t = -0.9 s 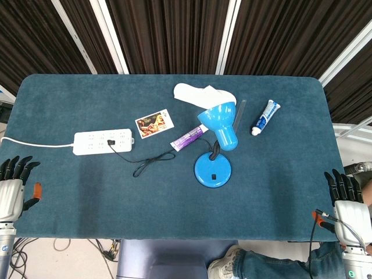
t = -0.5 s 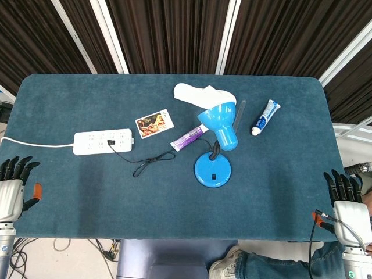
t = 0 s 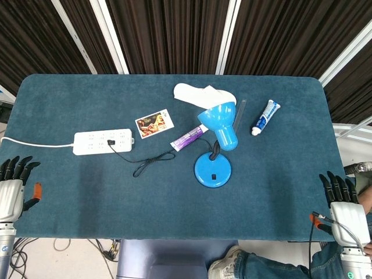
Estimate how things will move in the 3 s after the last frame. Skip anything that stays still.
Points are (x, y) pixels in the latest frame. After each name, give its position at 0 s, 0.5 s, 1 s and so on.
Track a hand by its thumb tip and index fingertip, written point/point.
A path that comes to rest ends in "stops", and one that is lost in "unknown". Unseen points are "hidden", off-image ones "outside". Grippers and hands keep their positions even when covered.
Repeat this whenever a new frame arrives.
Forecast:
right robot hand: (311, 215)/(320, 175) (281, 217)/(277, 180) (246, 210)/(239, 179) (226, 207)/(218, 178) (221, 206)/(212, 177) (224, 206)/(214, 177) (226, 206)/(216, 177)

